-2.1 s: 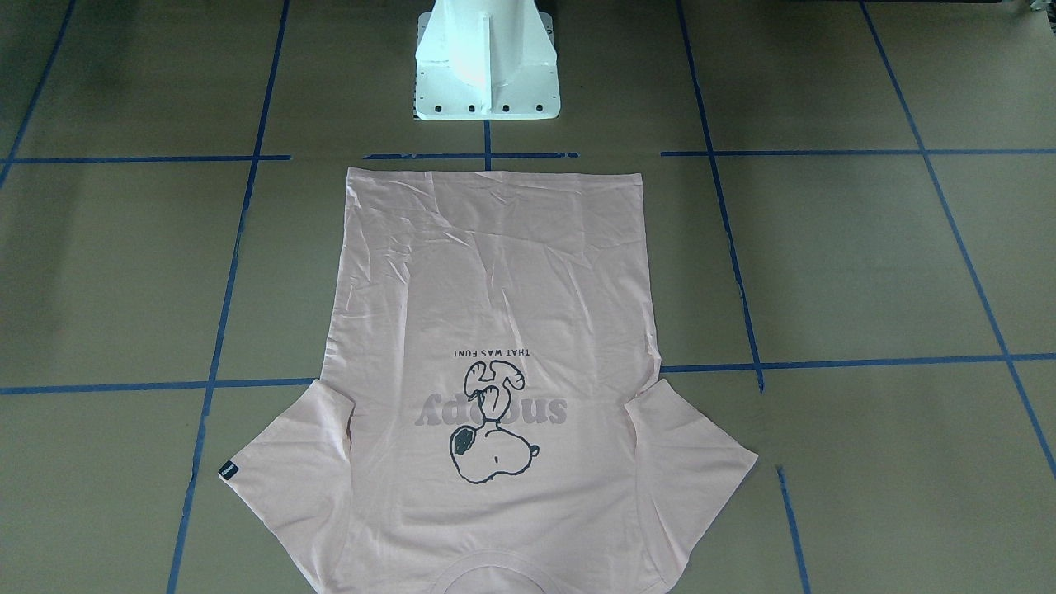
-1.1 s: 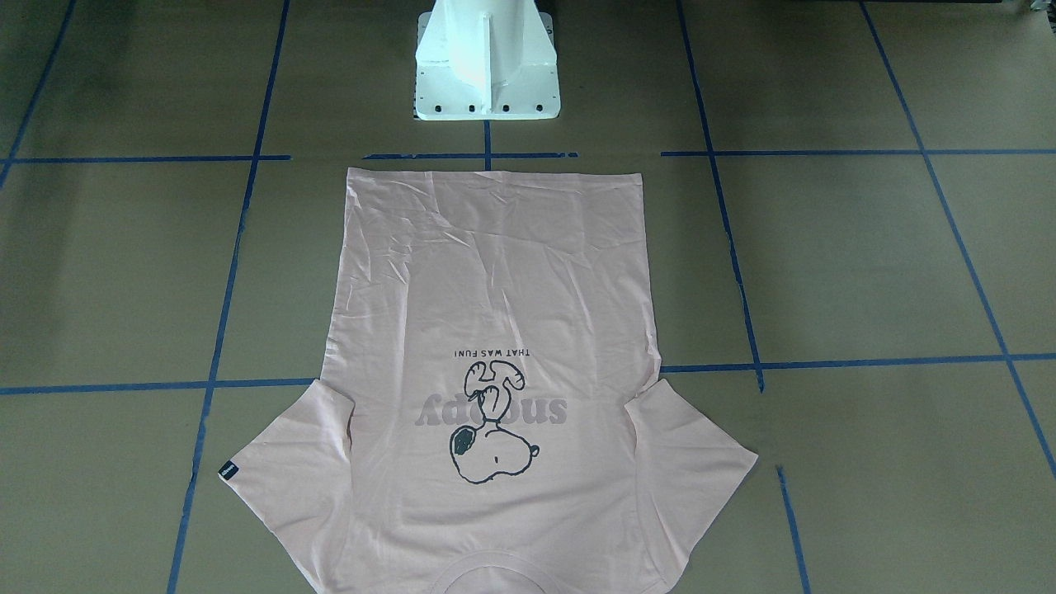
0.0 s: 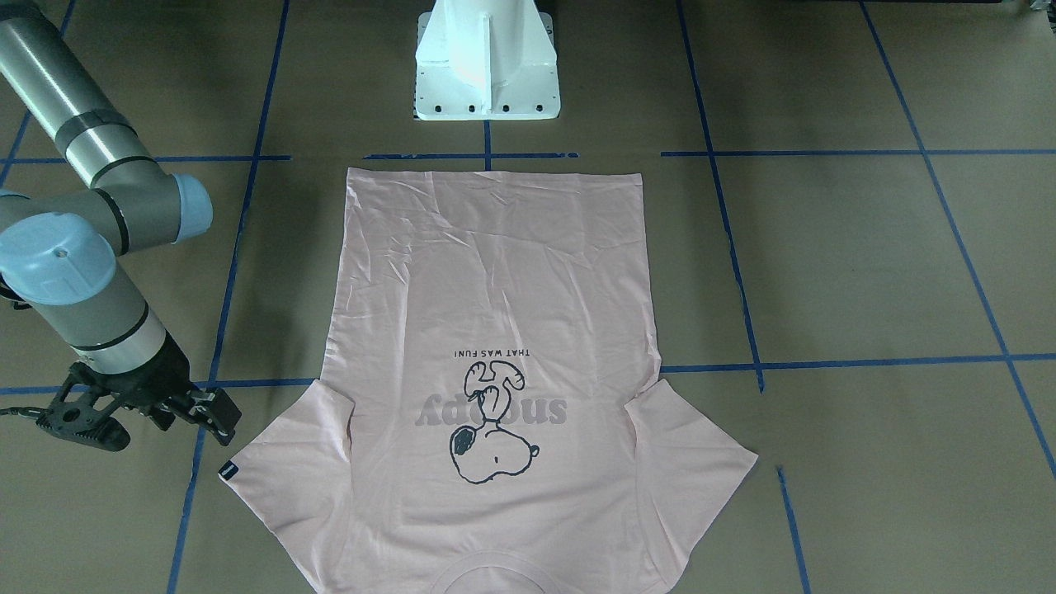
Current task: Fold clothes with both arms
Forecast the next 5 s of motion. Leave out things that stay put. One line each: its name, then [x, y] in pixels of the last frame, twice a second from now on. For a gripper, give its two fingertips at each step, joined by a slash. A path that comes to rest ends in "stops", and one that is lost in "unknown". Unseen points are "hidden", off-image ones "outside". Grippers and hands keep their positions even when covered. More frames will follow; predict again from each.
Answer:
robot's left gripper: outside outside outside outside outside outside outside outside outside [970, 354]/[904, 336] [819, 448]/[758, 438]
robot's right gripper: [227, 437]/[170, 424] [242, 467]/[192, 452] [249, 475]/[204, 461] [252, 478]/[210, 466] [243, 479]/[217, 471] [245, 476]/[243, 476] [329, 462]/[327, 462] [373, 490]/[365, 487] [406, 470]/[350, 457] [384, 367]/[324, 366] [330, 303]/[273, 307]

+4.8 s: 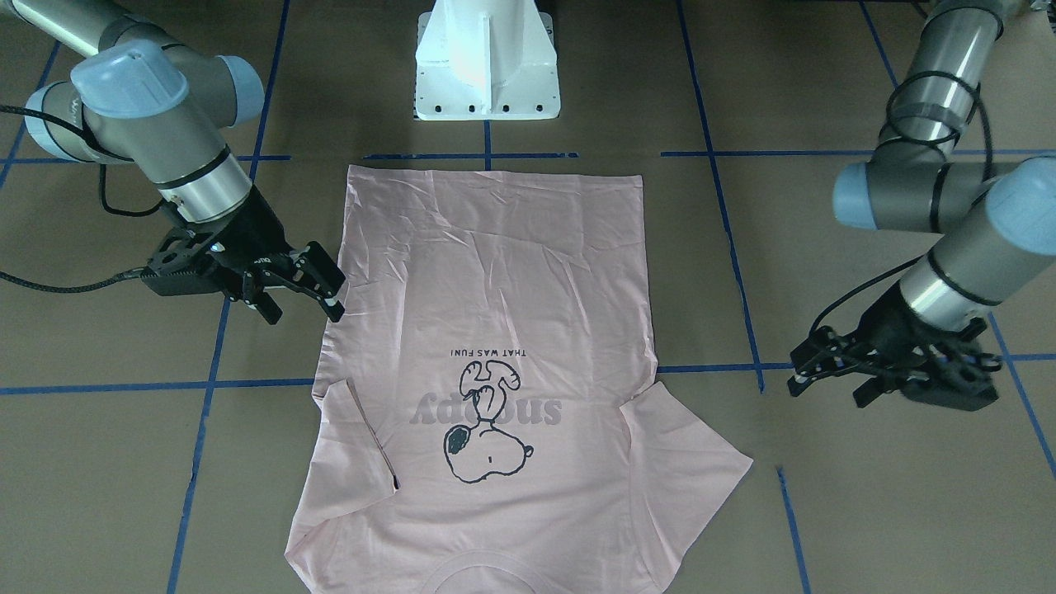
robot's left gripper: [859, 403]/[797, 391] [787, 465]/[732, 456] [764, 469]/[720, 461] [754, 468]/[730, 464] [713, 473]/[712, 473] [611, 464]/[610, 464] [578, 466]/[577, 466] [590, 422]/[555, 418] [647, 347]/[608, 341] [659, 335]/[620, 329] [659, 335]/[621, 330]
robot's right gripper: [340, 319]/[282, 322] [336, 297]/[280, 301] [345, 288]/[289, 293] [348, 285]/[293, 291] [338, 289]/[283, 293] [335, 289]/[280, 293] [337, 289]/[282, 293] [363, 265]/[311, 268] [403, 197]/[360, 193] [392, 174]/[355, 164] [383, 177]/[352, 163]

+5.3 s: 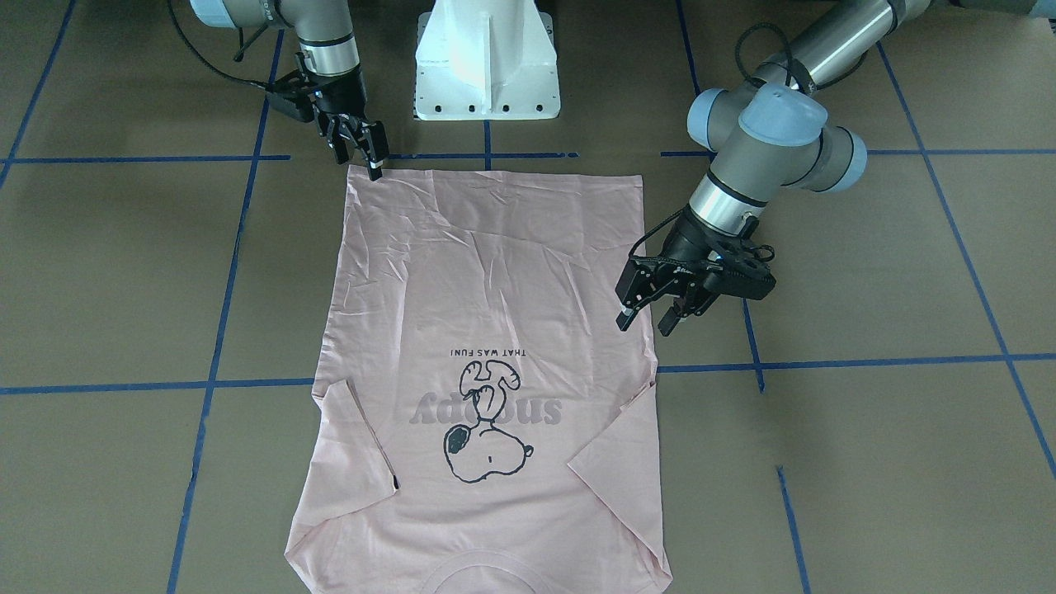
robot's left gripper: [659, 335]/[620, 330] [659, 334]/[619, 328] [657, 331]/[617, 326] [645, 289]/[607, 286] [649, 210]/[614, 215] [646, 185]/[613, 195] [643, 176]/[611, 187] [649, 170]/[618, 182] [653, 171]/[625, 182] stops
robot's right gripper: [377, 180]/[346, 165] [372, 182]/[346, 169] [360, 179]/[356, 177] [364, 161]/[364, 160] [367, 147]/[367, 147] stops

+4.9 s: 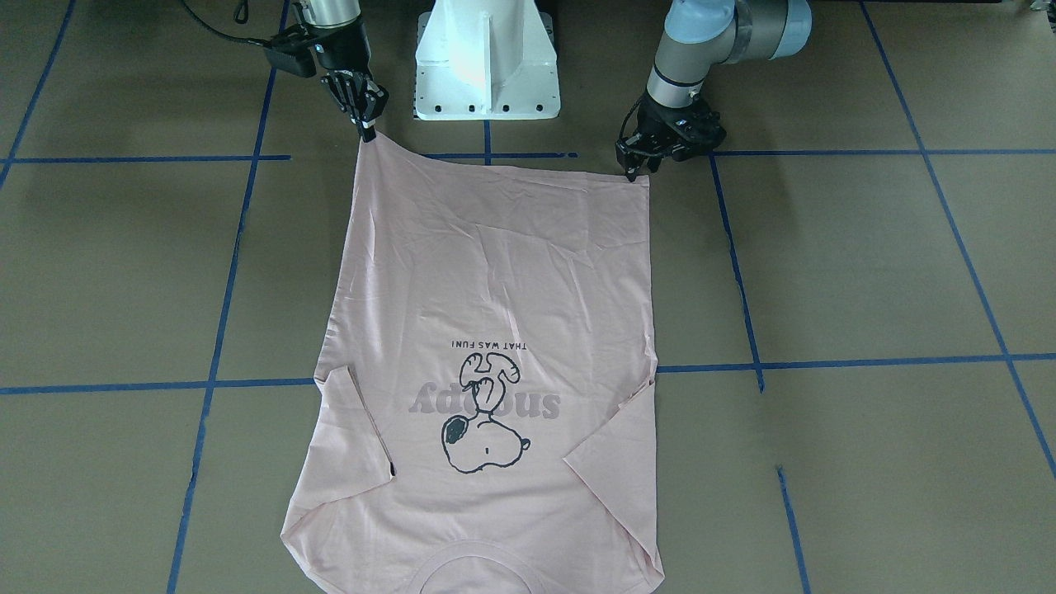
pink Snoopy T-shirt: [485, 388] [483, 371] [480, 355] [479, 340] [481, 332] [484, 366] [484, 395] stops
robot's left gripper: [651, 173]/[630, 182] [643, 179]/[638, 181] [634, 169]/[633, 169] [602, 88]/[602, 89] [613, 104]/[612, 104] [645, 227]/[644, 227] [689, 277]/[688, 277] [669, 343]/[668, 343] [657, 388]/[656, 389] [656, 409]/[655, 409] [655, 416]/[653, 417]
robot's right gripper: [370, 141]/[370, 141] [370, 141]/[369, 141] [367, 136]/[367, 136] [343, 105]/[343, 105] [324, 120]/[323, 120] [313, 255]/[312, 255] [259, 328]/[258, 328] [260, 384]/[259, 383] [291, 430]/[290, 430] [303, 458]/[303, 457] [300, 469]/[300, 469]

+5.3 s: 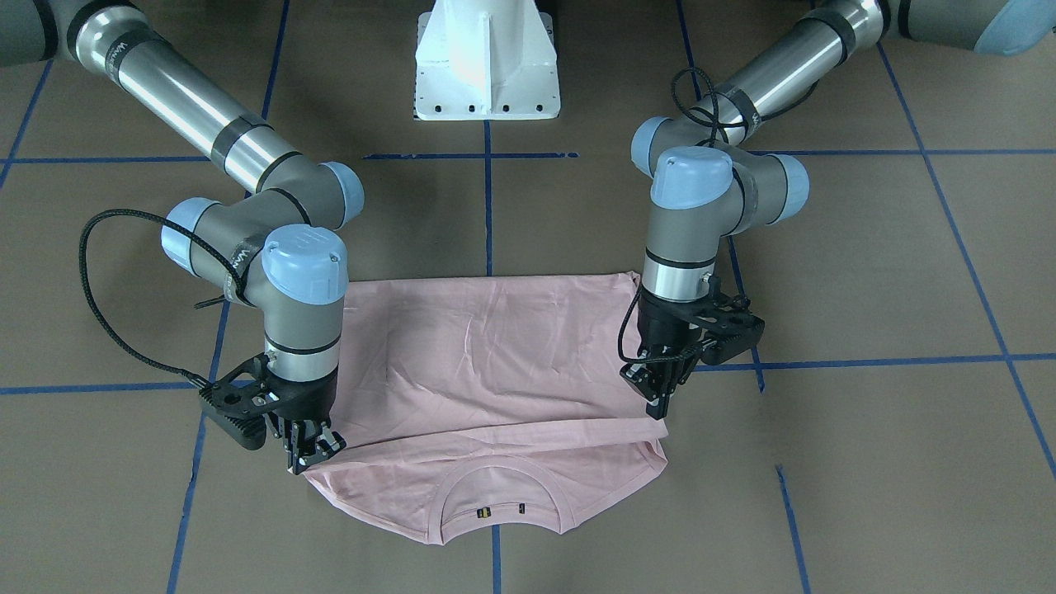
pink Snoopy T-shirt: [483, 401] [482, 401] [482, 401] [482, 401] [482, 401] [482, 401] [482, 401] [473, 388] [457, 365] [439, 330] [419, 286]
robot's left gripper: [659, 427]/[654, 430] [661, 420]/[641, 428] [663, 406]/[644, 413] [659, 403]/[640, 409] [658, 400]/[639, 406] [660, 399]/[642, 405] [661, 397]/[642, 403] [660, 396]/[641, 401] [653, 391]/[634, 396] [629, 370]/[610, 373] [604, 322]/[586, 324]
robot's right gripper: [306, 476]/[298, 468] [333, 456]/[305, 433] [338, 336]/[314, 315] [332, 311]/[311, 289] [331, 307]/[309, 285] [330, 306]/[310, 286] [329, 306]/[313, 289] [331, 296]/[325, 290] [321, 267]/[320, 266] [339, 112]/[337, 111] [341, 75]/[328, 68]

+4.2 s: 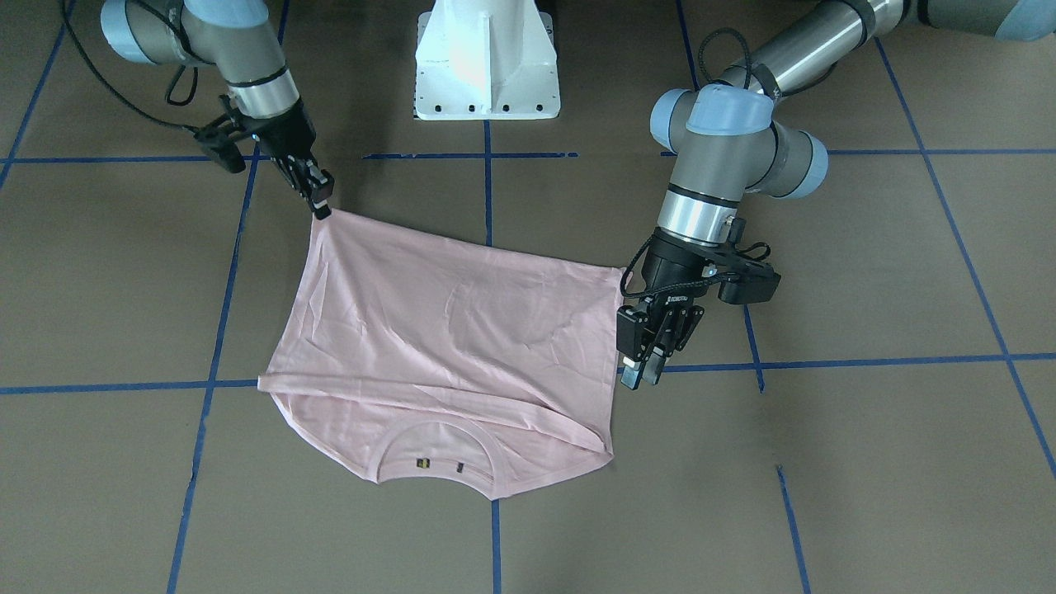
pink Snoopy T-shirt: [450, 356] [431, 312] [411, 268] [391, 225] [389, 221] [389, 221] [389, 221] [390, 221] [406, 229] [438, 251] [478, 287]
robot's left gripper: [647, 385]/[628, 390] [615, 358]/[595, 360] [610, 294]/[593, 298] [590, 224]/[569, 233] [582, 210]/[558, 222] [579, 221]/[554, 233] [576, 224]/[555, 234] [570, 227]/[561, 231] [576, 239]/[576, 239] [625, 318]/[625, 318] [671, 484]/[671, 484]
robot's right gripper: [325, 217]/[324, 217] [342, 68]/[339, 67] [338, 101]/[319, 89] [324, 192]/[298, 172] [321, 210]/[295, 188] [321, 212]/[295, 190] [321, 211]/[296, 189] [322, 212]/[297, 190] [325, 212]/[299, 190] [326, 211]/[300, 189] [339, 204]/[312, 184]

